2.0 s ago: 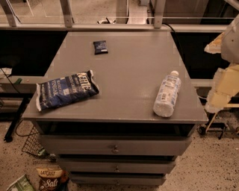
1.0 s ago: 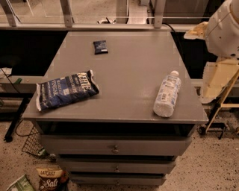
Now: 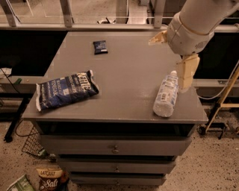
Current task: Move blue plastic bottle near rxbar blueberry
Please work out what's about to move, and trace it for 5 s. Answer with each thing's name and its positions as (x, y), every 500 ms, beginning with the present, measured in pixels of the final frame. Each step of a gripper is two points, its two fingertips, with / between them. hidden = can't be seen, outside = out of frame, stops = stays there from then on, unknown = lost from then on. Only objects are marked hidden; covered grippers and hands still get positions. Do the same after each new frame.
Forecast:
clear plastic bottle with blue label: (168, 95) (168, 95) (168, 95) (168, 95) (163, 93) (161, 89) (163, 88) (168, 80) (170, 73) (171, 68) (171, 62)
robot gripper: (149, 43)/(182, 92) (148, 49)/(180, 93) (148, 55)/(179, 95) (151, 59)/(180, 98) (153, 67)/(176, 98) (156, 72)/(172, 95) (162, 75)/(172, 94) (168, 66)/(179, 86) (171, 59)/(181, 80) (173, 54)/(183, 76) (173, 48)/(181, 70)

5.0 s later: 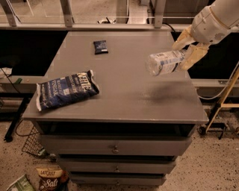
clear plastic bottle with blue label: (171, 62) (172, 51) (171, 43) (169, 39) (166, 39) (157, 38) (141, 40) (120, 49) (107, 57) stops
robot gripper: (173, 48)/(181, 70) (176, 39)/(181, 59) (175, 34)/(179, 51) (173, 31)/(175, 48) (169, 30)/(171, 47) (161, 29)/(163, 46) (144, 31)/(148, 47) (123, 36)/(130, 54) (109, 44)/(116, 61) (108, 45)/(115, 62) (107, 45)/(114, 62)

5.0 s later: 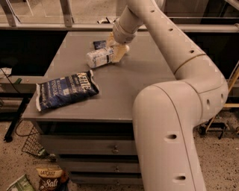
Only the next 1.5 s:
robot gripper: (107, 45)/(114, 62) (107, 44)/(114, 61) (105, 43)/(112, 60) (111, 30)/(123, 62)

